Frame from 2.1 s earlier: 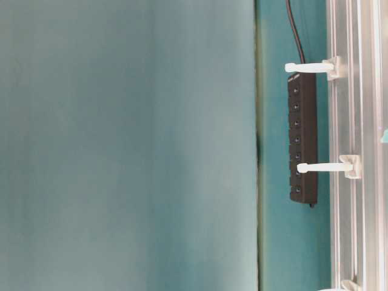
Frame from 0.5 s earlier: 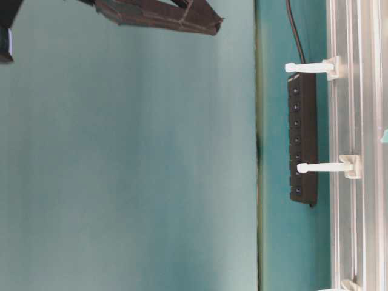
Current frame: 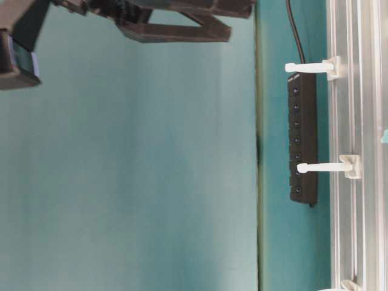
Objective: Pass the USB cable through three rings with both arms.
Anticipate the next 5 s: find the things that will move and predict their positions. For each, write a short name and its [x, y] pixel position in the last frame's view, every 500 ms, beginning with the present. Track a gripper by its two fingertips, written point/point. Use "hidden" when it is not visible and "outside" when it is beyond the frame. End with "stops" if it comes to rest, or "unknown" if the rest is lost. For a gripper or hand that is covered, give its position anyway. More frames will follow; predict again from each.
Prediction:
right gripper: [252, 8]/[230, 34] [264, 11]/[239, 36] [259, 16]/[249, 30] [299, 16]/[294, 26] [341, 19]/[333, 31] [367, 31]/[350, 51] [387, 40]/[366, 65] [387, 34]/[382, 58] [387, 29]/[387, 54] [387, 28]/[387, 52] [387, 33]/[387, 50]

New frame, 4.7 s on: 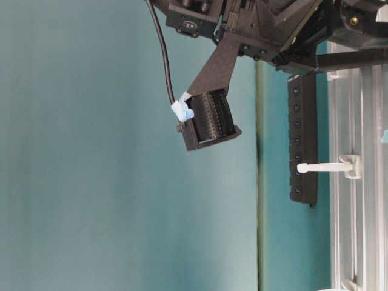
black USB cable: hidden hidden hidden [372, 46] [297, 32] [243, 21] [275, 22] [288, 23] [301, 25] [314, 33] [319, 44]
right gripper: [387, 29]/[387, 52] [387, 36]/[387, 49] [387, 37]/[387, 42] [374, 14]/[374, 19] [299, 6]/[296, 8] [244, 0]/[239, 0] [278, 0]/[274, 0] [293, 0]/[288, 0] [307, 0]/[303, 0] [323, 1]/[319, 4] [330, 16]/[327, 20]

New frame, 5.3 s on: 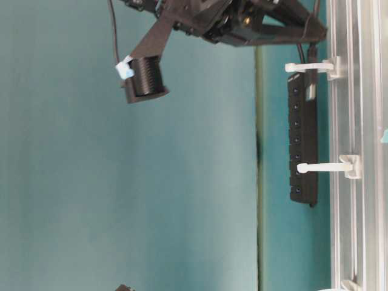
black USB cable: [312, 55] [307, 61] [307, 61] [306, 62] stops
right gripper: [326, 33]/[323, 36] [323, 44]/[319, 47] [323, 45]/[319, 49] [322, 47]/[318, 51] [322, 48]/[318, 52] [321, 50]/[317, 54] [321, 51]/[317, 55] [321, 51]/[317, 55] [322, 51]/[317, 55] [324, 48]/[314, 54] [325, 46]/[312, 53]
left gripper: [132, 289]/[123, 286] [158, 258]/[151, 254] [211, 201]/[204, 197] [264, 145]/[258, 140] [295, 114]/[289, 109] [311, 100]/[304, 96] [322, 90]/[315, 87] [327, 85]/[321, 82] [328, 84]/[321, 80] [322, 87]/[316, 84] [317, 91]/[310, 87]

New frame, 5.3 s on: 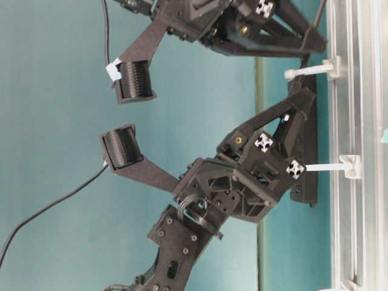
black USB cable: [304, 64] [302, 70] [297, 76] [284, 85] [284, 85] [284, 85] [284, 85] [286, 80] [300, 75] [321, 79] [331, 84]
right gripper: [326, 45]/[310, 52] [314, 40]/[289, 49] [295, 44]/[265, 52] [265, 79]/[238, 82] [266, 114]/[241, 115] [271, 117]/[258, 120] [274, 119]/[268, 123] [281, 107]/[277, 111] [305, 91]/[301, 95] [335, 89]/[331, 93] [347, 97]/[343, 102]
left gripper: [313, 93]/[307, 89] [310, 106]/[304, 102] [295, 122]/[289, 117] [250, 139]/[242, 134] [253, 141]/[244, 135] [252, 141]/[244, 135] [252, 141]/[244, 136] [249, 148]/[235, 145] [245, 175]/[226, 172] [224, 219]/[208, 211] [197, 263]/[188, 256]

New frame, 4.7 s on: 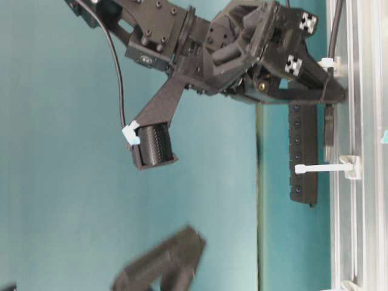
black USB cable: [330, 82] [332, 86] [327, 97] [325, 105] [325, 109] [325, 110] [326, 110] [325, 110] [324, 113] [322, 122] [322, 132]
right gripper: [346, 94]/[341, 98] [349, 101]/[345, 106] [345, 121]/[340, 126] [340, 137]/[335, 142] [338, 146]/[334, 152] [339, 151]/[334, 156] [339, 152]/[335, 157] [339, 151]/[334, 157] [342, 146]/[330, 150] [339, 139]/[320, 139] [316, 156]/[300, 157]
left gripper: [201, 239]/[190, 228] [192, 287]/[186, 283] [211, 284]/[203, 278] [256, 265]/[239, 255] [301, 230]/[276, 223] [328, 203]/[300, 199] [337, 192]/[310, 191] [336, 189]/[321, 187] [337, 192]/[327, 189] [335, 212]/[325, 209] [318, 233]/[309, 229]

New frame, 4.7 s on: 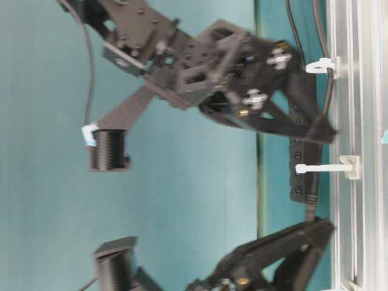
black USB cable: [321, 127] [322, 136] [324, 140] [325, 138] [325, 138] [325, 138] [324, 135] [328, 135] [336, 143] [338, 145] [341, 147]
right gripper: [335, 136]/[314, 135] [303, 171]/[291, 174] [291, 200]/[279, 202] [300, 220]/[285, 220] [294, 223]/[286, 226] [294, 219]/[289, 224] [310, 212]/[305, 217] [327, 211]/[323, 216] [345, 224]/[342, 230] [350, 233]/[347, 239] [355, 237]/[351, 242]
left gripper: [332, 224]/[323, 220] [308, 240]/[299, 235] [289, 246]/[280, 240] [284, 240]/[275, 235] [282, 239]/[273, 233] [277, 239]/[266, 233] [252, 252]/[237, 240] outside outside outside outside

